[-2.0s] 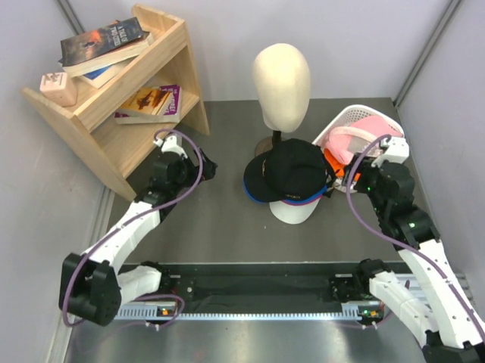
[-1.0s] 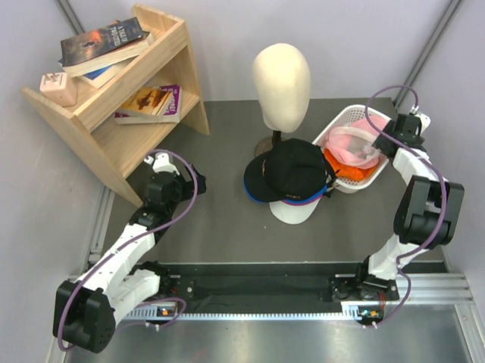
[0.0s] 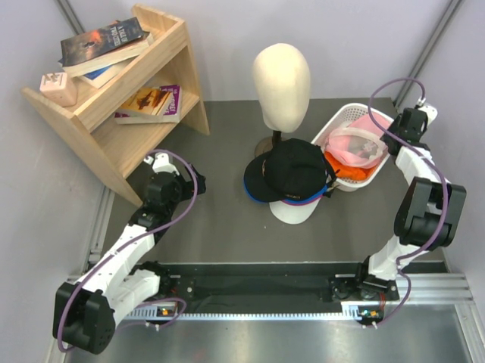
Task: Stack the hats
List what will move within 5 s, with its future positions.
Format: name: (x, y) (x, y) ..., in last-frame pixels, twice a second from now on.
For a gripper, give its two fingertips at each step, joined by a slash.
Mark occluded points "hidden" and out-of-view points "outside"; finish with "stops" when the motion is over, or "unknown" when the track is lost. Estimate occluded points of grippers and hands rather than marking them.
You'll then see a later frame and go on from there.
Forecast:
pink baseball cap: (358, 141) (359, 139) (377, 112) (346, 112) (312, 125) (312, 136) (315, 146) (325, 154) (332, 156) (318, 166) (307, 169)
cream mannequin head: (281, 88) (281, 88) (281, 88) (280, 87) (271, 91) stops
robot's left gripper: (181, 184)/(203, 177) (180, 183)/(203, 176) (178, 182)/(201, 175) (190, 150)/(209, 145) (249, 150)/(265, 147) (275, 134)/(289, 129) (300, 137)/(314, 135) (303, 133)/(305, 132) (305, 139)/(305, 139) (287, 154)/(287, 154) (271, 160)/(271, 160)
robot's right gripper: (389, 137)/(400, 143) (390, 138)/(391, 138) (423, 111)/(424, 112) (372, 104)/(372, 104) (325, 131)/(326, 131) (316, 147)/(317, 147) (312, 154)/(313, 154) (311, 161)/(311, 160) (305, 167)/(341, 156) (327, 153)/(368, 143) (305, 160)/(344, 148)

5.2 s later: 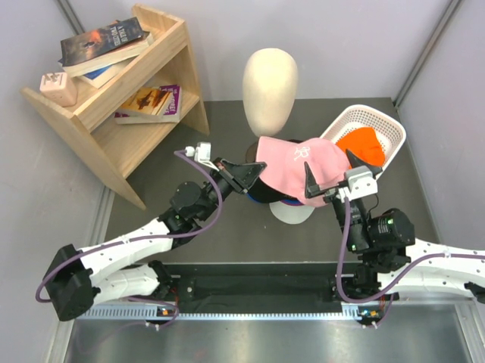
pink baseball cap: (303, 169) (292, 166) (285, 166) (283, 165) (283, 164) (283, 164) (284, 164) (283, 165) stops
robot's left gripper: (264, 162)/(264, 162) (251, 168)/(251, 168) (244, 175)/(244, 175) (245, 176)/(245, 176) (241, 181)/(248, 178) (237, 167)/(244, 164) (247, 156)/(247, 156) (245, 160)/(245, 160) (243, 161)/(243, 161) (241, 165)/(241, 165) (239, 165)/(239, 165)
robot's right gripper: (306, 161)/(345, 149) (309, 162)/(348, 152) (304, 150)/(340, 142) (296, 153)/(321, 146) (307, 150)/(310, 149) (307, 149)/(311, 148) (308, 149)/(312, 148) (306, 148)/(309, 147) (304, 149)/(310, 147) (301, 150)/(314, 147) (334, 131)/(353, 130)

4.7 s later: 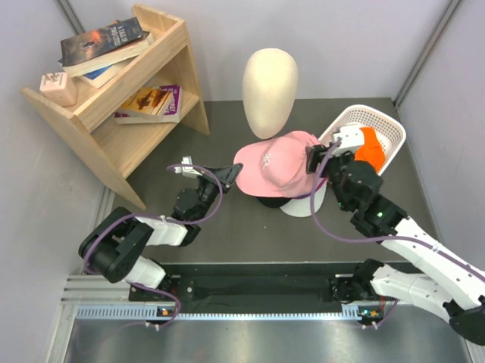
robot's left gripper: (240, 165)/(240, 165) (239, 166)/(239, 166) (239, 165)/(239, 165) (239, 164)/(239, 164) (233, 190)/(240, 185) (220, 186)/(234, 178) (203, 179)/(224, 171) (200, 175)/(223, 168) (185, 147)/(210, 140) (187, 142)/(212, 133) (191, 134)/(216, 126)
robot's right gripper: (308, 146)/(329, 143) (331, 134)/(346, 133) (318, 143)/(330, 141) (319, 144)/(326, 143) (325, 145)/(326, 145) (325, 146)/(329, 146) (326, 152)/(349, 151) (340, 144)/(366, 146) (347, 131)/(369, 137) (356, 123)/(376, 132) (352, 154)/(368, 160)

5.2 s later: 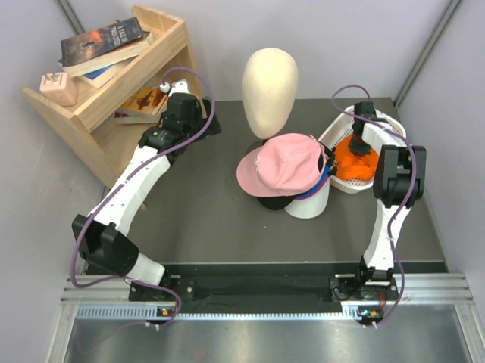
orange bucket hat: (358, 157) (361, 150) (383, 73) (333, 73) (320, 74) (308, 72) (306, 71) (297, 69) (280, 69) (269, 77) (265, 83)
cream mannequin head: (270, 92) (270, 92) (273, 92) (295, 90) (270, 89) (272, 91) (273, 91) (273, 91) (271, 91) stops
robot's left gripper: (190, 133)/(216, 124) (195, 120)/(221, 115) (247, 83)/(271, 84) (284, 71)/(304, 72) (264, 67)/(288, 66) (255, 68)/(281, 68) (274, 64)/(291, 65) (285, 61)/(285, 61) (256, 51)/(256, 51) (239, 78)/(239, 78) (237, 92)/(237, 92)
robot's right gripper: (357, 155)/(359, 156) (370, 137)/(371, 137) (392, 63)/(393, 63) (336, 61)/(337, 61) (324, 62)/(324, 62) (313, 61)/(313, 61) (310, 59)/(310, 59) (301, 59)/(326, 56) (305, 59)/(341, 56) (308, 61)/(345, 60) (309, 76)/(344, 76)

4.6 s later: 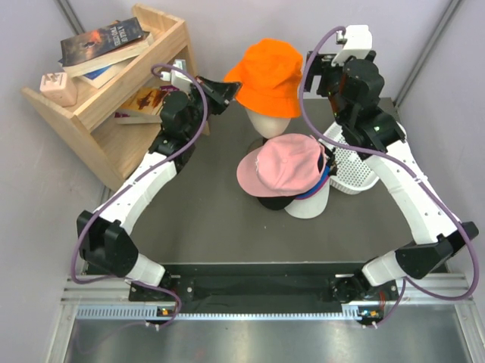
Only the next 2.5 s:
robot's left gripper: (238, 83)/(238, 83) (237, 96)/(237, 96) (237, 102)/(237, 102) (213, 127)/(232, 116) (177, 157)/(201, 145) (170, 164)/(195, 152)
robot's right gripper: (306, 67)/(342, 66) (313, 76)/(348, 77) (316, 83)/(351, 85) (340, 95)/(373, 104) (372, 140)/(402, 156) (371, 153)/(400, 170)

